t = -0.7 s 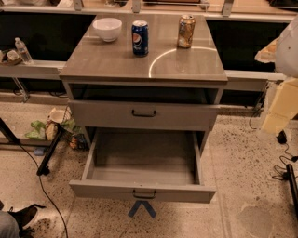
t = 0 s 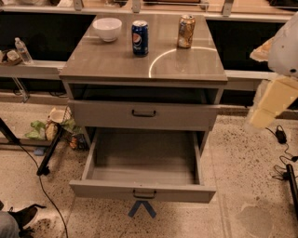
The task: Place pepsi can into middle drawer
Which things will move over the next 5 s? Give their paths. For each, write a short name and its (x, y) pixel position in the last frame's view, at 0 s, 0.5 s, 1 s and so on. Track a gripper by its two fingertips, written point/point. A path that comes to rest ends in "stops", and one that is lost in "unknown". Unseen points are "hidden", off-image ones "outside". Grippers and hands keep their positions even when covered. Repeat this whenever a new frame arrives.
robot gripper with yellow fingers: (250, 129)/(251, 56) (215, 111)/(229, 49) (179, 93)/(207, 43) (166, 89)/(197, 43) (153, 85)/(187, 44) (138, 77)/(171, 43) (131, 73)/(163, 41) (128, 66)/(160, 36) (125, 58)/(158, 31) (124, 50)/(157, 26) (132, 40)/(160, 23)

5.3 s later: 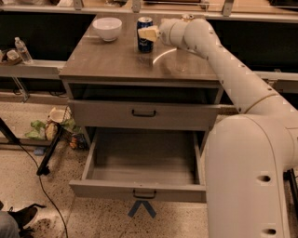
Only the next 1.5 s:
blue Pepsi can: (145, 34) (144, 30) (142, 23) (146, 20)
robot gripper with yellow fingers: (139, 32)/(162, 21) (149, 28)/(155, 23) (150, 28)/(152, 25) (149, 29)/(151, 26)

